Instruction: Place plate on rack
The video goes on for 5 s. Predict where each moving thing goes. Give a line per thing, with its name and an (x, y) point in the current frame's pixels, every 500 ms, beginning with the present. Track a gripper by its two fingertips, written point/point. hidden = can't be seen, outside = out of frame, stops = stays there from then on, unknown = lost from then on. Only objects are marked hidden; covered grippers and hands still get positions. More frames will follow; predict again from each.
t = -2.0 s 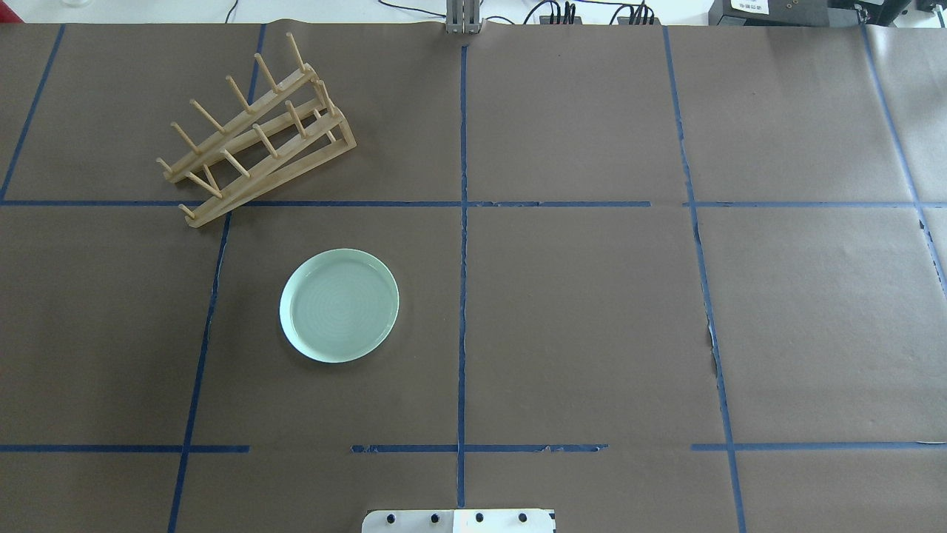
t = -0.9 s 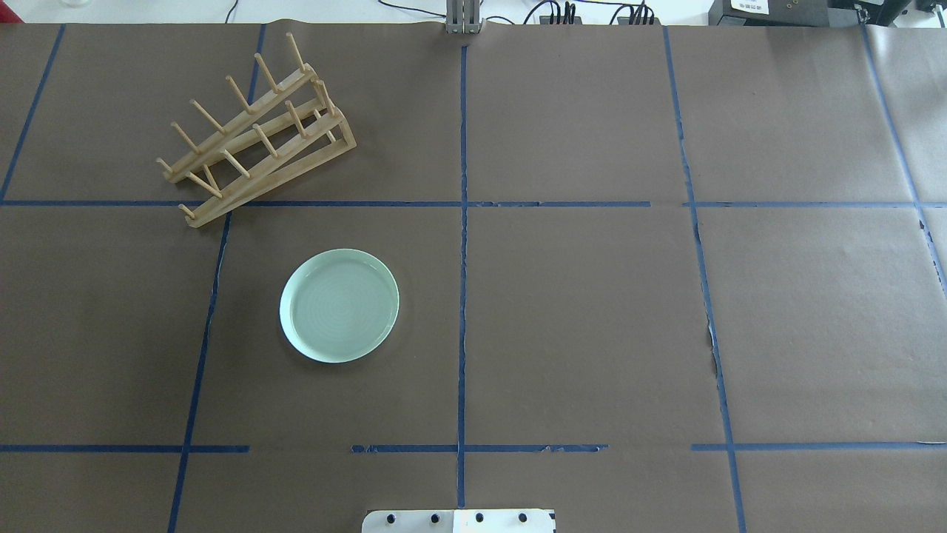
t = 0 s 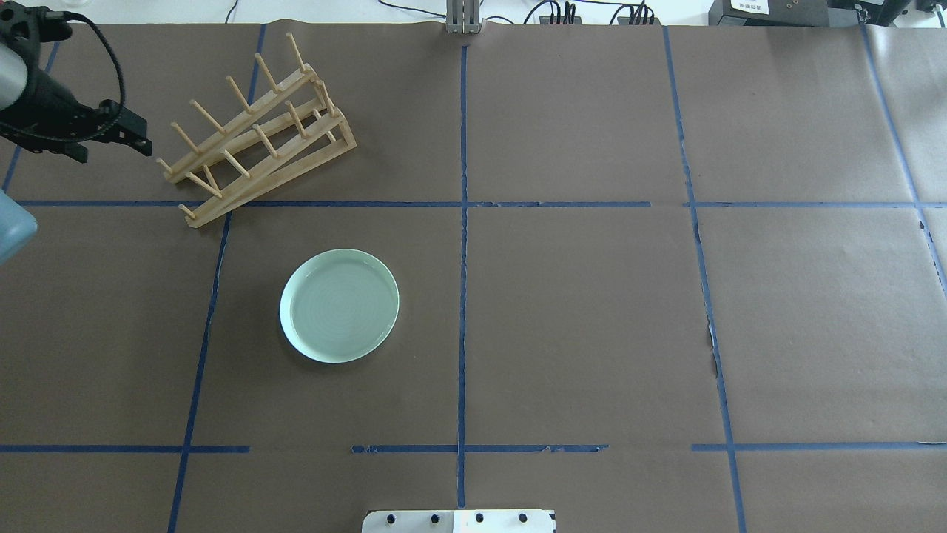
pale green plate: (339, 305) (339, 305) (339, 305) (339, 305) (339, 305) (339, 305) (338, 303) (344, 296) (369, 270) (403, 194) (389, 76)
robot's left gripper: (90, 157)/(150, 152) (228, 222)/(287, 205) (326, 270)/(377, 246) (363, 274)/(408, 248) (368, 274)/(399, 256) (372, 276)/(394, 264) (375, 279)/(394, 269) (386, 273)/(387, 273) (410, 252)/(411, 252) (445, 148)/(447, 147) outside

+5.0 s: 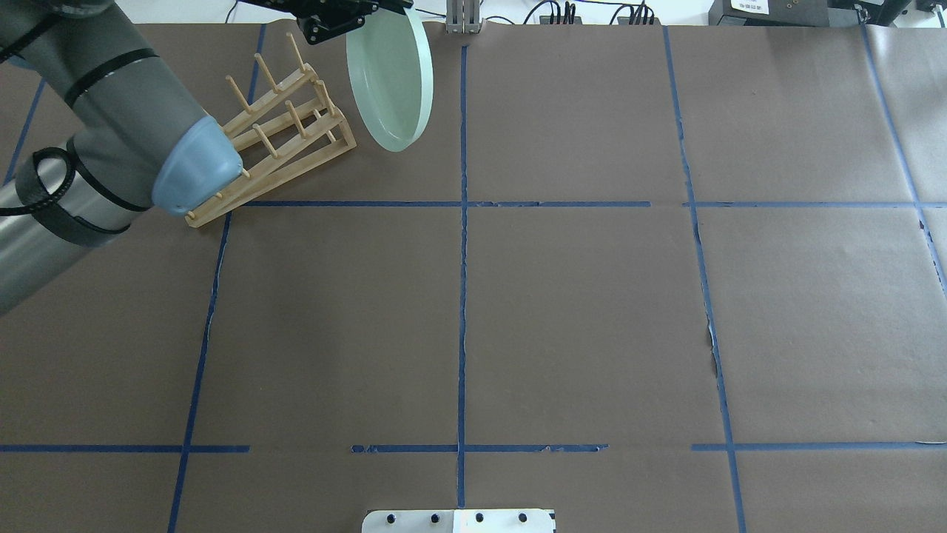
pale green plate: (389, 76) (330, 8) (272, 0) (249, 8) (258, 22) (264, 28) (273, 23) (280, 36) (285, 54) (288, 63) (296, 67)
robot's left gripper: outside outside outside outside outside outside outside outside (277, 5)/(277, 4) (278, 14)/(278, 13) (273, 24)/(280, 3)

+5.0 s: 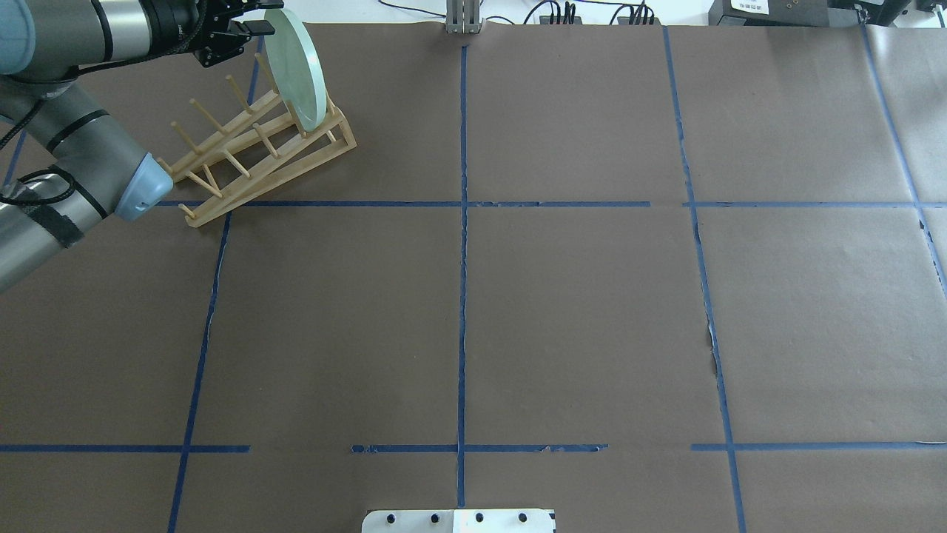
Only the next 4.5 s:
robot's left gripper: (273, 24)/(280, 3) (236, 76)/(267, 37) (119, 120)/(169, 110) outside outside outside outside outside stops

